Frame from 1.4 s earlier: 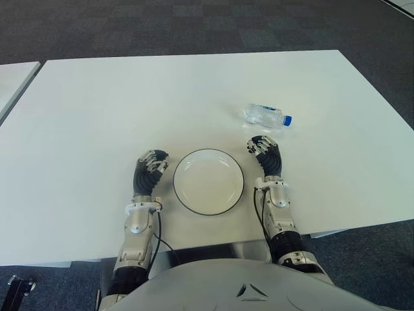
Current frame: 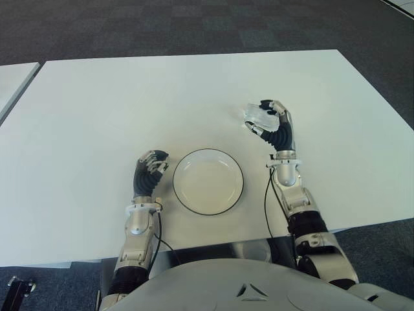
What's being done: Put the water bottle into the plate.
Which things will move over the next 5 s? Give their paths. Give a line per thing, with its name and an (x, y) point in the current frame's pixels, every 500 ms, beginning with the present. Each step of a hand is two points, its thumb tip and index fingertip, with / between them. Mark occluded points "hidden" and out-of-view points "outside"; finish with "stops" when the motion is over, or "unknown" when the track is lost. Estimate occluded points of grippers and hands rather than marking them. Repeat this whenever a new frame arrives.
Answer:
right robot hand: (246, 123)/(260, 106) (244, 107)/(261, 89) (243, 91)/(262, 72) (243, 95)/(261, 78) (245, 111)/(262, 97) (250, 122)/(267, 108) (253, 132)/(270, 112) (255, 135)/(271, 112) (256, 133)/(273, 112) (250, 127)/(271, 113) (248, 119)/(269, 109)

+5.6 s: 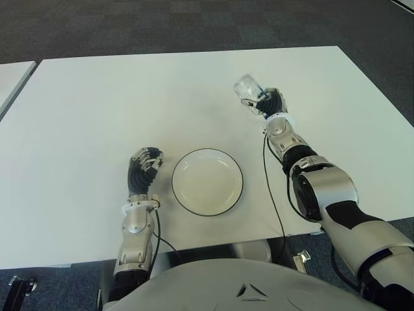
clear water bottle with blue cap: (253, 95) (229, 77) (214, 103) (203, 140) (202, 158) (203, 164) (207, 172) stops
white plate with dark rim: (208, 182) (208, 182) (208, 182) (207, 181) (204, 179) (199, 177) stops
right robot hand: (241, 101)/(261, 94) (220, 93)/(239, 70) (210, 120)/(219, 92) (204, 154)/(204, 124) (204, 171)/(201, 142) (206, 176)/(202, 148) (210, 182)/(197, 153) (199, 177)/(191, 152) (197, 174)/(190, 149) (196, 167)/(190, 141) (203, 144)/(206, 108)

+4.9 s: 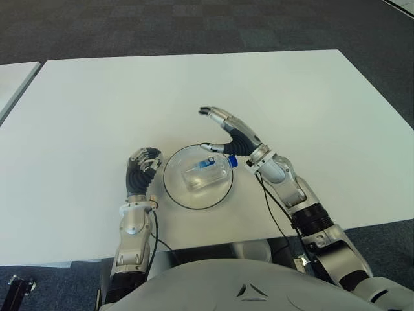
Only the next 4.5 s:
right robot hand: (201, 145)/(199, 112) (215, 138)/(232, 93) (225, 138)/(239, 113) (230, 145)/(245, 126) (233, 150)/(248, 137) (233, 151)/(246, 141) (232, 151)/(245, 141) (233, 150)/(244, 146) (235, 150)/(244, 152) (235, 149)/(244, 155)

